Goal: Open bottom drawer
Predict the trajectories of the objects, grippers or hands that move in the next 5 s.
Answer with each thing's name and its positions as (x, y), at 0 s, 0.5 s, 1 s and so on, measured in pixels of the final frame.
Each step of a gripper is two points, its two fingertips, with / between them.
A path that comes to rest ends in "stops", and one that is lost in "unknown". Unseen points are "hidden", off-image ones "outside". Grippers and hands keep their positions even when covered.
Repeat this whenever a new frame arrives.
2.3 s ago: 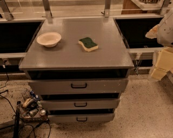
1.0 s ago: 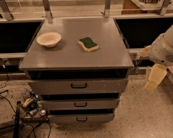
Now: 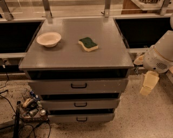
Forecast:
robot gripper with yellow fingers: (134, 63)/(143, 94) (127, 76)/(136, 113) (123, 90)/(134, 132) (122, 91)/(132, 132) (120, 96)/(125, 133) (117, 99)/(122, 133) (112, 101)/(117, 132) (112, 101)/(116, 132) (109, 102)/(111, 131) (106, 104)/(106, 130) (105, 106)/(104, 130)

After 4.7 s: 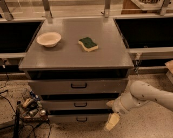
robot gripper with yellow fingers: (106, 104)/(106, 130) (106, 107)/(105, 131) (106, 111)/(106, 132) (105, 113)/(105, 133) (107, 114)/(103, 134) (107, 113)/(102, 134) (106, 114)/(100, 134) (104, 114)/(97, 133) (102, 114)/(94, 131) (100, 114)/(92, 130) (100, 114)/(91, 130)

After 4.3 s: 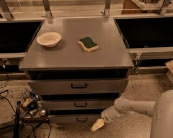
robot gripper with yellow fingers: (100, 114)/(92, 130) (100, 114)/(91, 130) (99, 114)/(91, 130) (99, 115)/(90, 129) (96, 113)/(88, 127) (95, 113)/(87, 126) (94, 113)/(86, 125) (93, 112)/(84, 123) (91, 112)/(83, 122) stops

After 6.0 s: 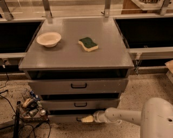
robot gripper with yellow fingers: (89, 112)/(82, 120) (90, 112)/(82, 121) (91, 112)/(83, 122) (91, 112)/(84, 122) (90, 112)/(83, 121) (89, 112)/(82, 120) (88, 112)/(82, 118) (87, 112)/(82, 117) (87, 112)/(81, 116) (86, 113)/(81, 117) (86, 113)/(80, 118)

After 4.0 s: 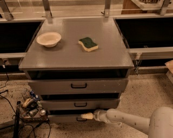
robot gripper with yellow fingers: (87, 112)/(81, 116) (86, 113)/(81, 117) (86, 113)/(80, 118) (87, 113)/(81, 119) (89, 114)/(83, 120) (91, 114)/(84, 121) (90, 114)/(84, 121) (89, 114)/(83, 119) (88, 113)/(82, 119) (87, 114)/(81, 119) (88, 114)/(82, 120)

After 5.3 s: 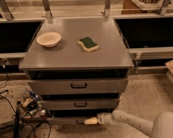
grey bottom drawer with black handle: (81, 118) (81, 118) (81, 118) (81, 118) (81, 118) (81, 119) (81, 119) (81, 119) (81, 119) (81, 121) (81, 122)
robot gripper with yellow fingers: (91, 115)/(84, 122) (90, 115)/(84, 122) (90, 115)/(84, 121) (89, 115)/(83, 121) (88, 115)/(82, 121) (89, 116)/(83, 122) (89, 116)/(83, 122) (89, 115)/(82, 122) (90, 116)/(83, 123) (93, 119)/(86, 127) (97, 122)/(89, 132)

